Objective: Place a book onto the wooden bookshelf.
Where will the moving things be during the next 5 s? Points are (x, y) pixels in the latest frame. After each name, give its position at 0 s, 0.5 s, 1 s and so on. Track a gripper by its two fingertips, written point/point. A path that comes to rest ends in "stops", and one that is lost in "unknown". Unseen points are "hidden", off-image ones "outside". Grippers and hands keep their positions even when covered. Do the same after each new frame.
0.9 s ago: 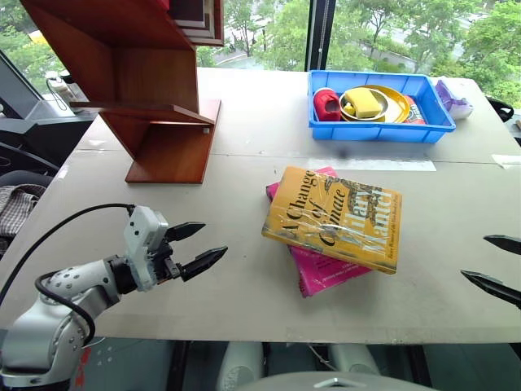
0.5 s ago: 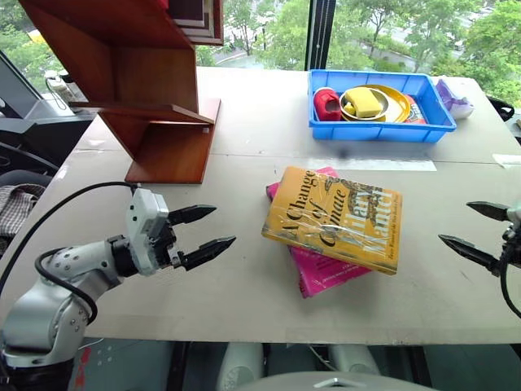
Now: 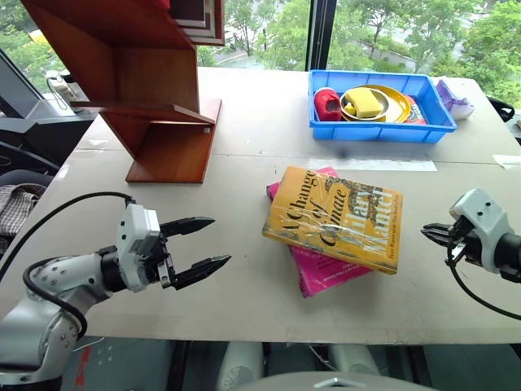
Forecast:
yellow hardcover book: (335, 217) (330, 216) (306, 213) (297, 212) (297, 212) (303, 212) (303, 212) (294, 209) (273, 149) (224, 111) (170, 82)
left gripper: (216, 220)/(232, 256) (217, 227)/(233, 263) (216, 237)/(236, 265) (230, 239)/(246, 257) (255, 223)/(261, 246) (268, 212)/(270, 237) (275, 208)/(273, 228) (268, 207)/(265, 221) (256, 154)/(253, 160) (217, 112)/(215, 120) (171, 77)/(169, 90)
right gripper: (423, 226)/(420, 231) (383, 231)/(381, 235) (368, 223)/(366, 228) (378, 220)/(377, 240) (406, 225)/(407, 282) (411, 222)/(413, 286) (406, 214)/(411, 276) (403, 204)/(406, 263) (431, 173)/(420, 224) (438, 158)/(421, 206) (437, 149)/(418, 194)

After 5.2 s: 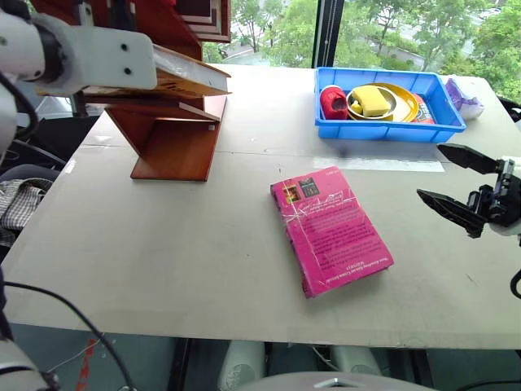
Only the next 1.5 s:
yellow hardcover book: (148, 70) (134, 89) (136, 91) (129, 92)
left gripper: (153, 63)/(151, 77) (155, 72)/(162, 96) (170, 67)/(197, 116) (252, 149)/(277, 181)
right gripper: (436, 146)/(417, 190) (435, 143)/(413, 189) (442, 135)/(419, 181) (446, 159)/(426, 200)

